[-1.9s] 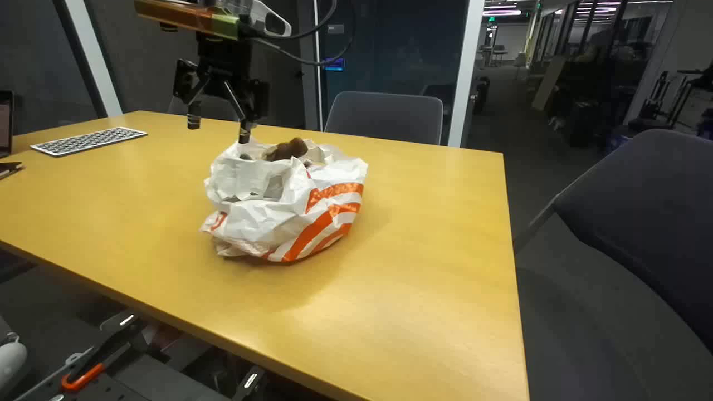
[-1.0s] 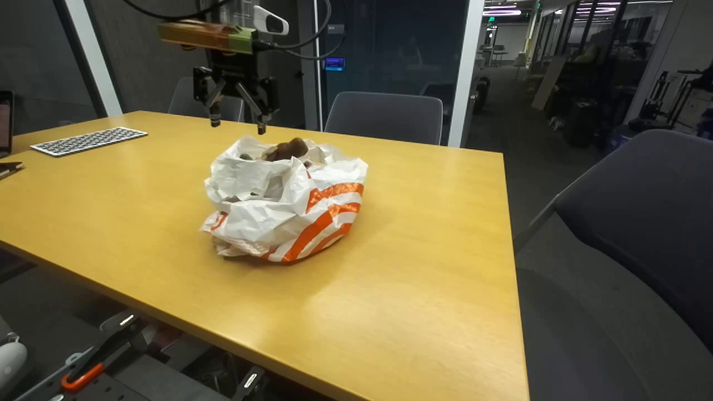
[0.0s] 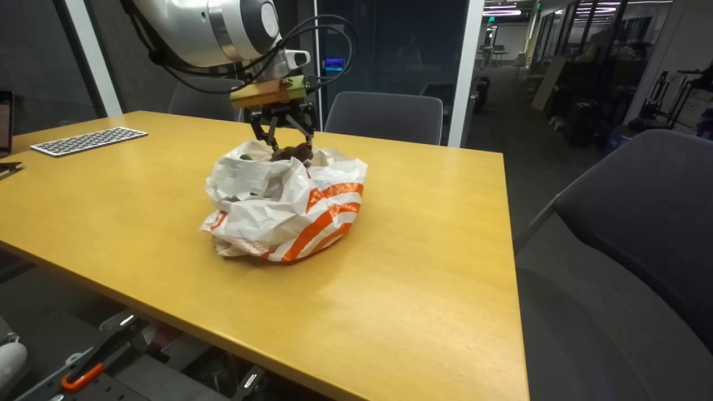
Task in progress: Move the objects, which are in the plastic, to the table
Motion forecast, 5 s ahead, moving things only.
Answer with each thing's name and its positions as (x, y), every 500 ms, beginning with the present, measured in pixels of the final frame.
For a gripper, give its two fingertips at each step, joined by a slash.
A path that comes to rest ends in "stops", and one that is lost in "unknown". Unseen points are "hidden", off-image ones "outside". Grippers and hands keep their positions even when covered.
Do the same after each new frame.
brown plush animal: (290, 159) (292, 163) (299, 146) (306, 123) (283, 82) (237, 83) (212, 126) (206, 151) stops
white and orange plastic bag: (285, 202) (284, 204) (291, 196) (300, 185) stops
gripper: (311, 149)/(280, 154) (303, 150)/(292, 152) (300, 146)/(300, 146) (304, 104)/(303, 104) (282, 21)/(282, 22) (228, 11)/(227, 12) (208, 80)/(199, 82) (257, 58)/(226, 66) (310, 102)/(272, 107) (312, 143)/(274, 146) (300, 162)/(261, 160)

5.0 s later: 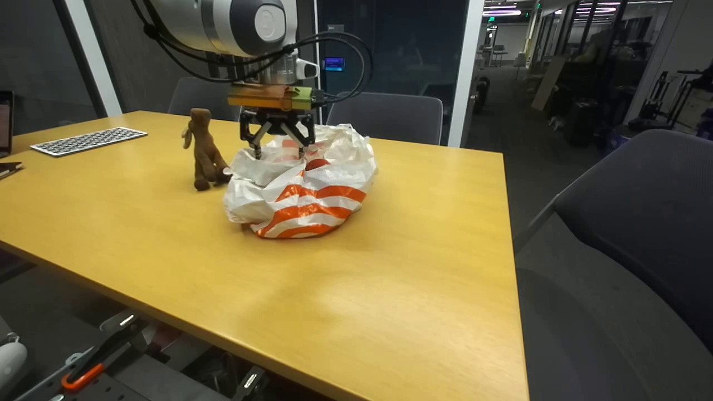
red plush radish with green leaves: (310, 172) (310, 172) (310, 172) (308, 172) (305, 173) (306, 172) (307, 171) (309, 165) (310, 157) (308, 124) (289, 72)
gripper: (300, 162)/(261, 160) (291, 166)/(251, 165) (291, 170)/(252, 170) (293, 178)/(253, 179) (287, 187)/(259, 188) (277, 187)/(272, 187) (277, 183)/(276, 183) (287, 164)/(286, 164) (301, 123)/(300, 124) (305, 75)/(304, 76) outside

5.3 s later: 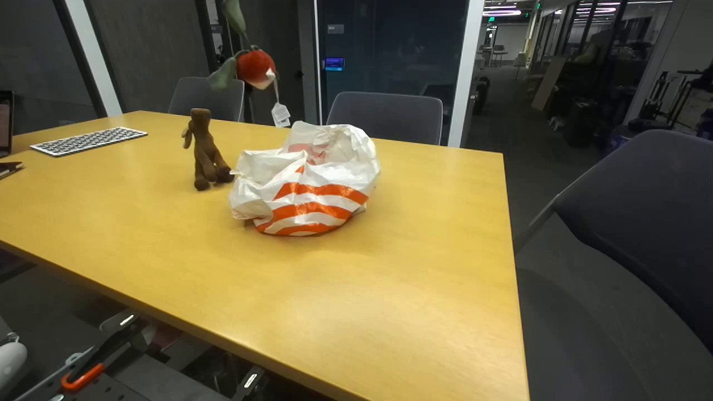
red plush radish with green leaves: (244, 59) (159, 111) (130, 170) (113, 205) (101, 212) (89, 219) stops
gripper: outside (170, 55)/(168, 56) (145, 112)/(139, 112) (191, 112)/(161, 110) (257, 77)/(214, 75) (254, 83)/(211, 82) (281, 86)/(239, 88) (298, 115)/(259, 115) (284, 145)/(246, 143) (294, 142)/(257, 139) (320, 154)/(286, 149)

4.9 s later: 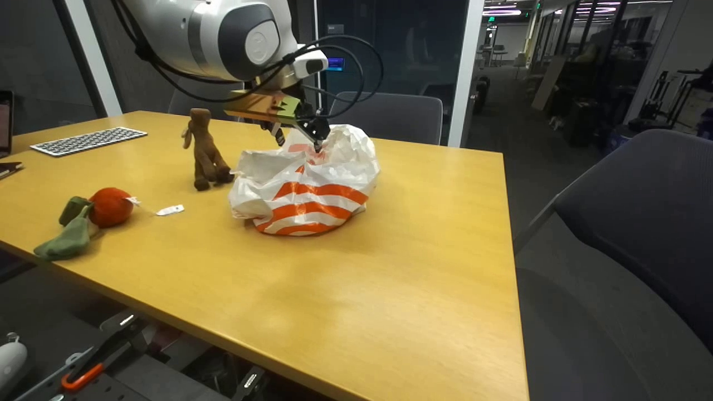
gripper: (318, 151)/(284, 146) (317, 180)/(285, 173) (325, 195)/(292, 192) (310, 197)/(290, 195) (295, 187)/(294, 187) (302, 150)/(302, 150) (297, 162)/(280, 165) (314, 171)/(282, 174) (318, 186)/(287, 187) (311, 190)/(292, 191) (311, 171)/(292, 172)

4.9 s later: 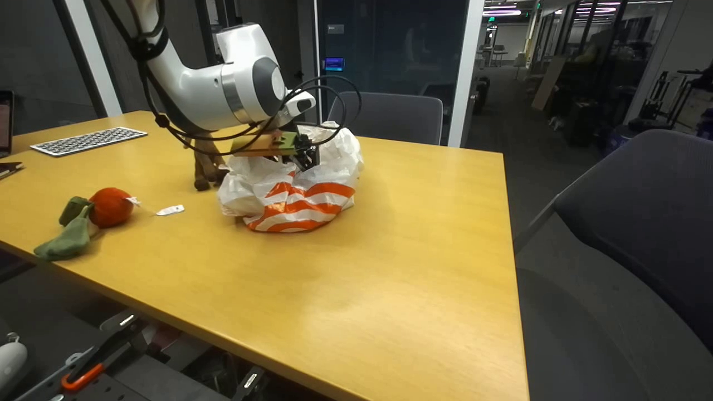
dark grey block: hidden (292, 143) (226, 118) (204, 112) (182, 106) (122, 122) (141, 190) stops
white and orange plastic bag: (292, 180) (291, 176) (276, 174) (258, 173) (241, 173) stops
gripper: (311, 182)/(292, 183) (295, 141)/(276, 142) (230, 116)/(207, 120) (177, 107)/(151, 115) (194, 100)/(171, 110) (127, 107)/(101, 118) (144, 131)/(101, 147) (160, 125)/(114, 132) (161, 121)/(117, 125) (146, 73)/(104, 79) outside

